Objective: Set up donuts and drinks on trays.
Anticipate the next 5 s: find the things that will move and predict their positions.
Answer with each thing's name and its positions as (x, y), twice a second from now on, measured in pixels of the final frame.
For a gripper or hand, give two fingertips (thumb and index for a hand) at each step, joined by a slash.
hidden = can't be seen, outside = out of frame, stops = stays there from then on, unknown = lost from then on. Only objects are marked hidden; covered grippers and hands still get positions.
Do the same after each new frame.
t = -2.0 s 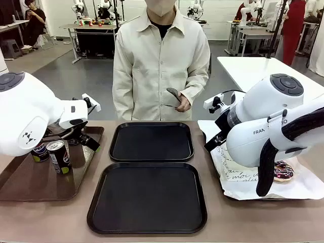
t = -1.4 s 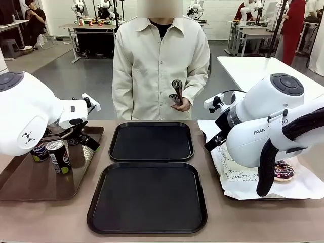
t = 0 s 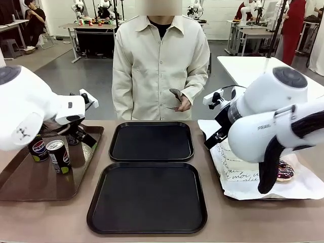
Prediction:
yellow frosted donut: hidden (254, 137) (254, 137) (254, 137) (254, 137) (254, 137) (254, 137) (254, 137) (254, 137) (253, 126) (243, 108)
metal tongs: (177, 100) (176, 100) (175, 101) (175, 101) (180, 102) (184, 102) (189, 103) (255, 101) (262, 118) (259, 111) (241, 105)
hand on the left: outside outside outside outside outside outside outside outside outside (144, 107)/(144, 112) (198, 128)/(197, 136)
hand on the right: (179, 99)/(176, 109) (179, 99)/(176, 110) (179, 100)/(176, 110) (179, 100)/(176, 110) (184, 101)/(181, 111) (189, 102)/(186, 111) (194, 103)/(192, 111) (255, 99)/(265, 105) (259, 114)/(268, 119) (256, 106)/(263, 111) (237, 103)/(242, 109)
robot's left gripper: (94, 146)/(78, 135) (72, 145)/(56, 131) (72, 145)/(56, 131) (55, 117)/(47, 123) (25, 111)/(21, 125) (2, 116)/outside outside outside outside (8, 101)/outside (36, 124)/(6, 125)
robot's right gripper: (225, 136)/(208, 147) (263, 142)/(247, 157) (264, 144)/(249, 157) (310, 144)/(301, 131) outside outside outside stops

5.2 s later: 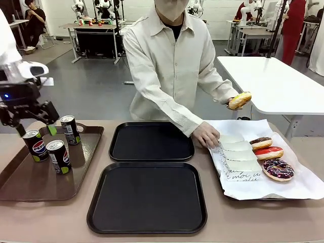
black Pepsi can: (59, 157) (59, 157) (59, 157) (59, 157) (59, 157) (59, 157) (60, 157) (60, 158) (51, 157) (36, 152) (34, 149)
yellow frosted donut: (239, 101) (219, 87) (167, 98) (154, 111) (165, 152) (179, 200) (179, 203) stops
white paper box with lettering: (230, 142) (183, 118) (156, 119) (153, 121) (164, 159) (178, 206) stops
metal tongs: (234, 103) (222, 93) (192, 100) (184, 104) (189, 100) (195, 95) (192, 96) (186, 98) (183, 99) (204, 103) (250, 112)
hand on the left: (219, 136)/(218, 145) (172, 115)/(170, 123) (145, 110)/(146, 119) (141, 112)/(144, 120) (151, 148)/(153, 160) (164, 193)/(163, 210) (151, 148)/(148, 161) (137, 103)/(136, 108) outside outside outside
hand on the right: (229, 102)/(234, 108) (221, 96)/(220, 101) (196, 96)/(194, 103) (188, 99)/(186, 107) (188, 98)/(186, 106) (189, 97)/(188, 105) (187, 99)/(185, 107) (182, 102)/(181, 110) (180, 104)/(179, 111) (203, 105)/(205, 112) (250, 106)/(259, 114)
robot's left gripper: (51, 134)/(23, 135) (61, 137)/(35, 138) (60, 138)/(34, 140) (69, 141)/(44, 143) (72, 147)/(48, 147) (72, 152)/(47, 152) (69, 158)/(53, 158) (65, 154)/(61, 154) (64, 156)/(48, 156) (44, 141)/(25, 140) (44, 145)/(25, 145)

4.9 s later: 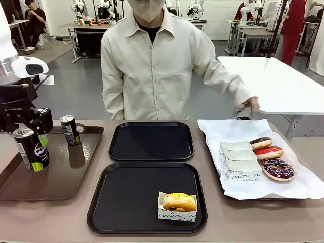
black Pepsi can: (31, 149) (45, 147) (67, 146) (92, 146) (113, 145) (128, 150) (133, 165) (132, 173) stops
chocolate frosted donut: (261, 144) (261, 144) (260, 140) (260, 134) (260, 117) (250, 99) (241, 94) (219, 94) (186, 97) (152, 100) (161, 119)
white paper box with lettering: (236, 150) (236, 150) (234, 150) (232, 150) (231, 150) (231, 150) (230, 148) (211, 139) (181, 127) (150, 115) (160, 132)
metal tongs: (244, 110) (275, 119) (277, 119) (272, 117) (262, 110) (242, 103) (233, 102) (221, 100) (200, 99) (180, 97) (191, 97)
hand on the left: outside outside outside outside outside (197, 124)/(198, 133) (218, 138)/(220, 147) (199, 131)/(202, 138) (170, 120)/(172, 126) (140, 108)/(142, 113) (148, 123)/(150, 131)
hand on the right: (244, 105)/(253, 112) (273, 112)/(285, 119) (275, 112)/(287, 117) (271, 109)/(282, 113) (258, 106)/(267, 110) (236, 104)/(240, 109) (227, 102)/(230, 108) (217, 100)/(218, 106) (200, 96)/(200, 103) (184, 93)/(183, 100) (189, 96)/(188, 104)
robot's left gripper: (44, 144)/(24, 144) (50, 145)/(31, 144) (94, 142)/(76, 138) (120, 144)/(104, 139) (120, 144)/(104, 140) (143, 144)/(129, 143) (143, 167)/(129, 164) (144, 171)/(124, 165) (146, 169)/(123, 161) (127, 160)/(101, 150) (90, 147)/(61, 143)

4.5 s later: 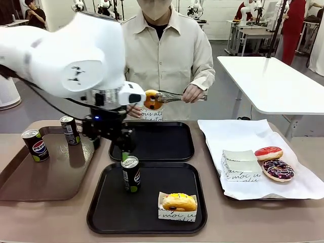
chocolate frosted donut: (152, 100) (161, 119) (170, 138) (175, 160) (178, 174) stops
red frosted donut: (268, 153) (268, 153) (268, 153) (268, 153) (268, 153) (268, 153) (268, 153) (268, 153) (268, 153) (268, 153) (261, 153)
white paper box with lettering: (150, 115) (160, 132) (169, 148) (174, 167) (177, 178) stops
metal tongs: (180, 97) (191, 97) (201, 98) (204, 97) (198, 98) (186, 98) (182, 97) (202, 102) (249, 114) (282, 129) (276, 126)
hand on the left: (140, 108)/(142, 113) (148, 123)/(150, 131) (156, 138)/(157, 149) (160, 148)/(158, 160) (163, 153)/(157, 166) outside outside outside outside outside outside
hand on the right: (184, 93)/(183, 100) (189, 96)/(188, 104) (194, 99)/(194, 108) (195, 99)/(195, 108) (190, 100)/(189, 109) (179, 102)/(178, 111) (176, 101)/(175, 110) (196, 104)/(198, 113) (240, 110)/(251, 118) (277, 121)/(294, 127) (269, 120)/(282, 124)
robot's left gripper: (127, 160)/(101, 150) (90, 147)/(61, 143) (72, 143)/(44, 142) (73, 143)/(45, 141) (66, 141)/(39, 139) (35, 127)/(9, 126) (41, 125)/(17, 125) (41, 125)/(17, 125) (44, 128)/(20, 128) (48, 139)/(25, 137) (48, 141)/(25, 140)

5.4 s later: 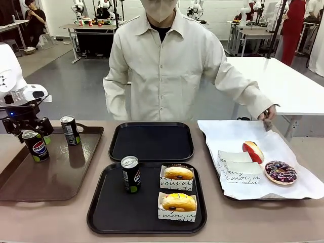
black Pepsi can: (36, 145) (33, 140) (30, 134) (27, 129) (25, 131) (31, 129) (65, 113) (99, 108) (119, 118) (109, 134) (59, 147)
red frosted donut: (253, 152) (251, 139) (248, 125) (244, 113) (230, 110) (220, 105) (181, 94) (159, 95) (158, 105) (169, 128) (178, 140)
white paper box with lettering: (234, 160) (234, 160) (234, 160) (234, 160) (234, 160) (219, 146) (173, 120) (155, 109) (160, 114) (173, 135) (177, 146)
metal tongs: (268, 120) (257, 116) (247, 112) (235, 108) (220, 106) (213, 103) (193, 97) (181, 95) (185, 93) (197, 91) (201, 91)
hand on the left: outside outside outside (165, 118)/(167, 125) (210, 144)/(214, 158) (205, 136)/(211, 147) (161, 113)/(165, 120) (144, 103)/(147, 109) (147, 107)/(150, 113) (159, 128)/(162, 136) (164, 138)/(163, 148)
hand on the right: (260, 118)/(269, 119) (249, 114)/(257, 116) (238, 111)/(244, 114) (227, 107)/(231, 112) (216, 104)/(217, 111) (211, 101)/(211, 108) (197, 95)/(194, 102) (187, 91)/(183, 99) (192, 90)/(189, 98) (206, 89)/(206, 98) (209, 91)/(210, 100)
robot's left gripper: (44, 144)/(30, 144) (41, 146)/(31, 145) (41, 142)/(29, 140) (32, 129)/(17, 126) (30, 132)/(16, 128) (31, 131)/(17, 128) (70, 109)/(56, 108) (106, 108)/(94, 106) (127, 116)/(116, 114) (118, 134)/(108, 131) (62, 148)/(54, 141)

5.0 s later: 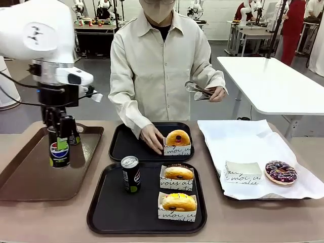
black Pepsi can: (59, 147) (56, 144) (63, 143) (89, 132) (111, 125) (76, 147) (74, 149) (87, 140) (106, 129) (117, 126) (119, 131)
dark sprinkled donut: (280, 173) (280, 173) (280, 173) (280, 173) (280, 173) (280, 173) (280, 173) (280, 173) (279, 172) (260, 153) (202, 91)
white paper box with lettering: (243, 173) (243, 173) (243, 173) (243, 173) (243, 173) (243, 173) (222, 131) (154, 102) (153, 96) (154, 98) (158, 102)
metal tongs: (201, 91) (199, 91) (193, 93) (196, 93) (205, 93) (222, 92) (235, 110) (263, 137) (272, 148) (257, 136) (212, 95)
hand on the left: (164, 138)/(163, 148) (136, 111)/(134, 117) outside outside (167, 103)/(165, 108) (230, 158)/(236, 173) (208, 125)/(210, 135) (144, 98)/(148, 104) (142, 93)/(146, 99) (142, 94)/(147, 100) (147, 99)/(152, 103)
hand on the right: (209, 91)/(210, 100) (205, 94)/(204, 103) (199, 96)/(197, 105) (202, 97)/(200, 106) (209, 96)/(208, 105) (216, 92)/(219, 101) (226, 102)/(233, 109) (247, 126)/(259, 128) (257, 136)/(268, 140) (247, 127)/(256, 132) (216, 96)/(217, 103)
robot's left gripper: (62, 148)/(54, 141) (59, 147)/(51, 139) (65, 144)/(58, 137) (95, 131)/(87, 124) (115, 127)/(107, 121) (82, 147)/(77, 139) (75, 152)/(71, 143) (86, 144)/(81, 135) (109, 131)/(102, 124) (122, 128)/(115, 122) (124, 134)/(117, 128)

